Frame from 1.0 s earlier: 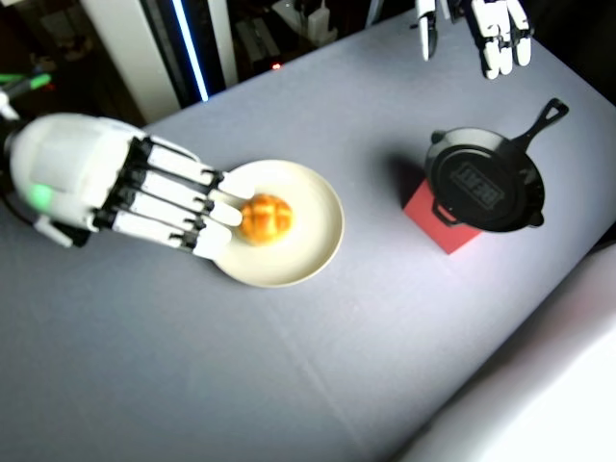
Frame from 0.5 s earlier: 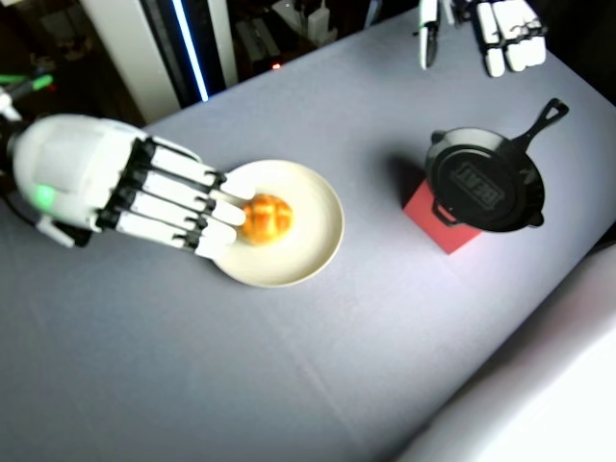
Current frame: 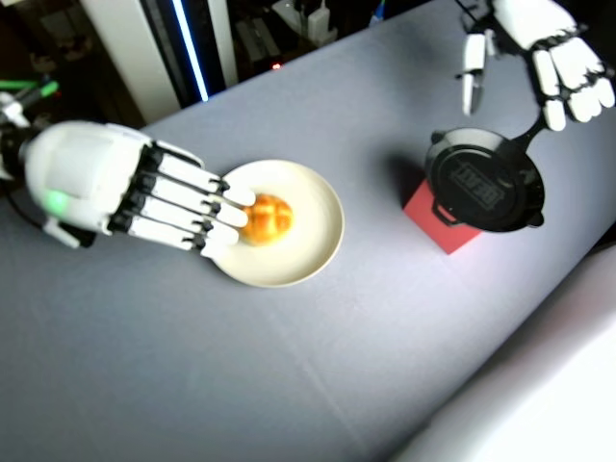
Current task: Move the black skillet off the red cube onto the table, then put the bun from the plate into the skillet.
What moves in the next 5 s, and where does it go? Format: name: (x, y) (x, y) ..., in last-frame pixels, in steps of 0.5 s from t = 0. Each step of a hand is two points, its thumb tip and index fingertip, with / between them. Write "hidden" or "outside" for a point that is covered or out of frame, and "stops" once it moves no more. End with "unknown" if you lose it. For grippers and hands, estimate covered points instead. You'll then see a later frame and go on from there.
black skillet: (489, 176) (489, 176) (491, 179) (498, 147) (418, 95) (370, 93) (378, 130) stops
left robot hand: (208, 176)/(253, 199) (208, 177)/(253, 201) (211, 173)/(256, 196) (212, 171)/(256, 196) (212, 170)/(258, 196) (213, 171)/(258, 196) (214, 171)/(259, 196) (214, 171)/(260, 195) (231, 175)/(283, 192) (244, 185)/(286, 198) (257, 195)/(288, 205)
right robot hand: (469, 114)/(557, 129) (488, 141)/(550, 186) (502, 138)/(531, 156) (510, 110)/(546, 122) (459, 68)/(478, 86) (419, 67)/(433, 89) (416, 93)/(442, 113) (409, 100)/(447, 134) (396, 75)/(451, 87) (396, 69)/(454, 75) (396, 63)/(458, 64)

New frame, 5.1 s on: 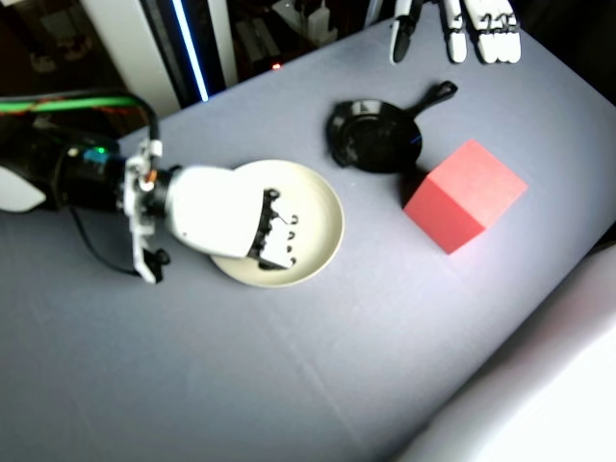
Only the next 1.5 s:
left robot hand: (260, 197)/(289, 206) (310, 152)/(340, 155) (360, 106)/(391, 104) (390, 79)/(422, 73)
right robot hand: (396, 62)/(458, 62) (424, 55)/(493, 55) (452, 48)/(527, 49) (469, 43)/(548, 45)

